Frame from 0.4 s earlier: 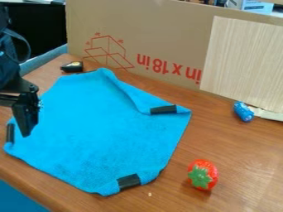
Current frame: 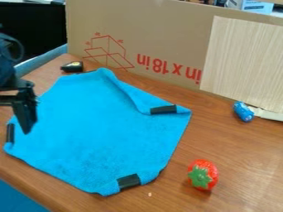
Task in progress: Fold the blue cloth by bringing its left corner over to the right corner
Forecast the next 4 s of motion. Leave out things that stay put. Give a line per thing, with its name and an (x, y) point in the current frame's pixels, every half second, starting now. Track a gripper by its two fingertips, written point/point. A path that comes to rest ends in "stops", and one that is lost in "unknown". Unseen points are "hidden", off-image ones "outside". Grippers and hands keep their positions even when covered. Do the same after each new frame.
blue cloth: (98, 131) (98, 131) (98, 131) (96, 131) (88, 131) (90, 135) (97, 134) (108, 132) (121, 129)
black robot gripper: (26, 134)/(34, 123) (19, 133)/(26, 123) (12, 133)/(17, 123) (8, 141)/(12, 131) (2, 140)/(5, 135) (6, 138)/(9, 135) (33, 109)/(38, 106) (79, 98)/(85, 96) (140, 99)/(145, 99)

